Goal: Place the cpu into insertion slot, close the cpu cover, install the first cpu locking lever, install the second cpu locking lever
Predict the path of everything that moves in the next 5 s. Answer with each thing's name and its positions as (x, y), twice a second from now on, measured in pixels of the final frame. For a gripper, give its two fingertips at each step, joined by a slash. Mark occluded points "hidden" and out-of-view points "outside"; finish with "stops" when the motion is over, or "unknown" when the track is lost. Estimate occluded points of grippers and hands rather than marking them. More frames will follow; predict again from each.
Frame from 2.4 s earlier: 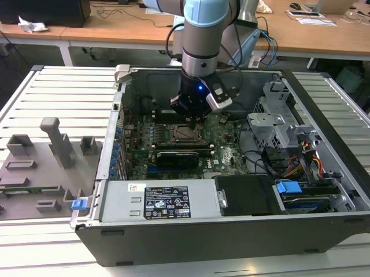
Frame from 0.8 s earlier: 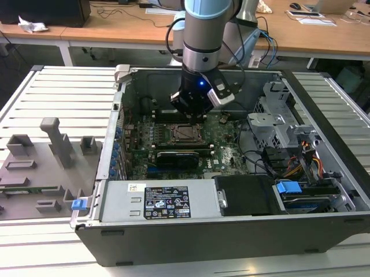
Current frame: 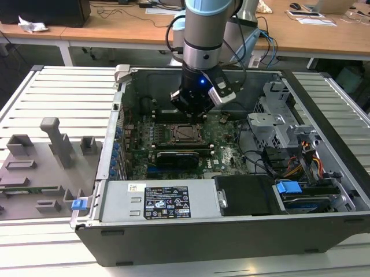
metal CPU locking lever: (198, 137) (198, 137) (198, 137) (198, 137) (198, 137) (196, 137) (193, 138) (188, 139) (187, 140) stops
gripper: (193, 124)/(193, 124) (194, 123)/(193, 123) (194, 128)/(194, 128) (195, 129)/(194, 129) (195, 133)/(195, 133) (195, 134)/(195, 134) (190, 137)/(189, 137) (181, 138)/(181, 138) (179, 140)/(179, 140) (176, 140)/(176, 140) (173, 141)/(173, 141)

